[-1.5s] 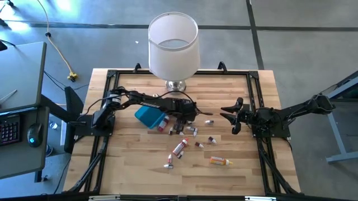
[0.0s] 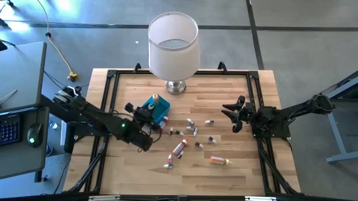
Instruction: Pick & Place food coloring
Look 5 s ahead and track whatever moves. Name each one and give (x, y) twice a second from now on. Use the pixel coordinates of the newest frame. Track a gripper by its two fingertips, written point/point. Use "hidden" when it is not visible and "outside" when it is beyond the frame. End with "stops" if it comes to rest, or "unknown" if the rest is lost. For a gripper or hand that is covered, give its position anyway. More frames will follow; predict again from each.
large green food coloring bottle: (150, 108) (154, 107) (157, 107) (161, 107) (175, 115) (180, 117) (180, 116) (180, 116) (180, 115) (184, 115) (185, 115)
robot's left gripper: (152, 102)/(155, 105) (168, 98)/(171, 101) (160, 100)/(163, 103) (163, 104)/(165, 108) (178, 113)/(178, 117) (184, 115)/(184, 120) (184, 115)/(184, 119) (183, 114)/(183, 119) (183, 113)/(183, 118) (188, 112)/(189, 117) (188, 111)/(189, 116)
robot's right gripper: (222, 110)/(223, 105) (224, 106)/(226, 101) (224, 108)/(225, 103) (223, 109)/(224, 104) (214, 115)/(214, 110) (191, 121)/(192, 114) (184, 120)/(185, 113) stops

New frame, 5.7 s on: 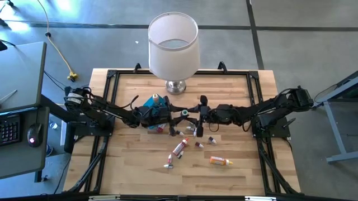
large green food coloring bottle: (185, 114) (185, 112) (183, 110) (170, 104) (160, 99) stops
robot's left gripper: (188, 108)/(189, 114) (186, 107)/(187, 113) (173, 103)/(175, 109) (162, 103)/(164, 109) (163, 104)/(164, 111) (163, 104)/(164, 111) (163, 104)/(164, 111) (163, 105)/(165, 111) (163, 106)/(165, 113) (164, 108)/(165, 114) (164, 114)/(165, 120)
robot's right gripper: (183, 117)/(184, 111) (184, 116)/(185, 110) (184, 114)/(186, 108) (165, 107)/(167, 101) (160, 101)/(163, 97) (161, 101)/(164, 97) (163, 100)/(166, 96) (162, 99)/(165, 94) (161, 97)/(165, 92) (165, 99)/(168, 93) (195, 138)/(195, 132)

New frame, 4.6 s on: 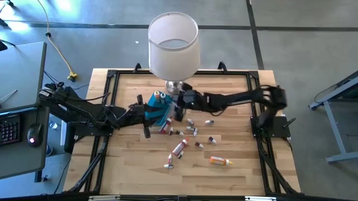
large orange food coloring bottle: (220, 161) (220, 161) (220, 161) (220, 161) (220, 161) (220, 161) (219, 161) (219, 161) (219, 160) (211, 161) (196, 154)
robot's right gripper: (169, 105)/(171, 99) (200, 147)/(200, 140) (225, 167)/(225, 160) (227, 167)/(227, 161) (227, 167)/(226, 161) (225, 168)/(224, 162) (224, 165)/(224, 159) (226, 166)/(225, 160) (225, 164)/(224, 158) (222, 165)/(222, 161) (202, 155)/(202, 150)

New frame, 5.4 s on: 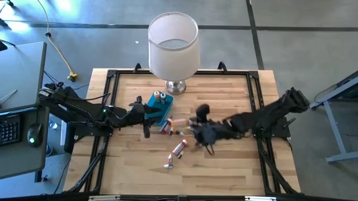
large orange food coloring bottle: (181, 122) (169, 108) hidden hidden hidden hidden (174, 100) stops
large red food coloring bottle: (180, 147) (180, 147) (180, 147) (180, 147) (180, 147) (180, 147) (180, 147) (180, 147) (180, 147) (180, 146) (178, 139)
robot's left gripper: (162, 109)/(164, 114) (146, 87)/(150, 92) (143, 86)/(148, 91) (144, 87)/(148, 92) (144, 87)/(148, 92) (144, 87)/(148, 92) (153, 107)/(154, 113) (150, 111)/(152, 116) stops
robot's right gripper: (191, 123)/(190, 119) (180, 104)/(177, 102) (179, 95)/(175, 94) (180, 96)/(175, 96) (179, 96)/(174, 96) (181, 86)/(177, 84) (188, 121)/(186, 116) (187, 146)/(184, 141) (187, 144)/(184, 140) stops

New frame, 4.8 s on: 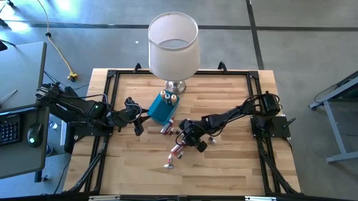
large red food coloring bottle: (180, 146) (176, 127) (175, 107) stops
robot's left gripper: (149, 111)/(151, 116) (149, 110)/(151, 115) (149, 108)/(151, 113) (149, 107)/(151, 113) (149, 107)/(151, 112) (148, 106)/(151, 111) (148, 105)/(151, 110) (148, 104)/(150, 109) (150, 116)/(152, 121) (153, 132)/(155, 136) (155, 130)/(157, 135)
robot's right gripper: (185, 144)/(183, 141) (183, 123)/(181, 121) (181, 98)/(178, 97) (178, 98)/(175, 99) (178, 96)/(175, 97) (178, 97)/(174, 98) (180, 99)/(176, 100) (179, 97)/(174, 97) (182, 92)/(179, 90) (181, 124)/(180, 119) (180, 132)/(178, 126)

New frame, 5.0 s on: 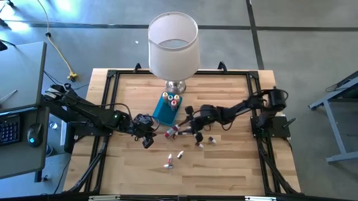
large pink food coloring bottle: (172, 131) (172, 131) (173, 130) (172, 131) (175, 121) (170, 106) (170, 107) hidden hidden hidden hidden
robot's left gripper: (155, 130)/(157, 135) (155, 130)/(157, 134) (155, 130)/(157, 134) (155, 130)/(157, 134) (155, 130)/(157, 134) (152, 125)/(155, 130) (139, 112)/(142, 116) stops
robot's right gripper: (180, 132)/(178, 126) (177, 130)/(175, 126) (178, 128)/(176, 124) (178, 130)/(176, 126) (181, 121)/(179, 117) (179, 101)/(177, 100) (173, 101)/(170, 102) (175, 106)/(171, 107) stops

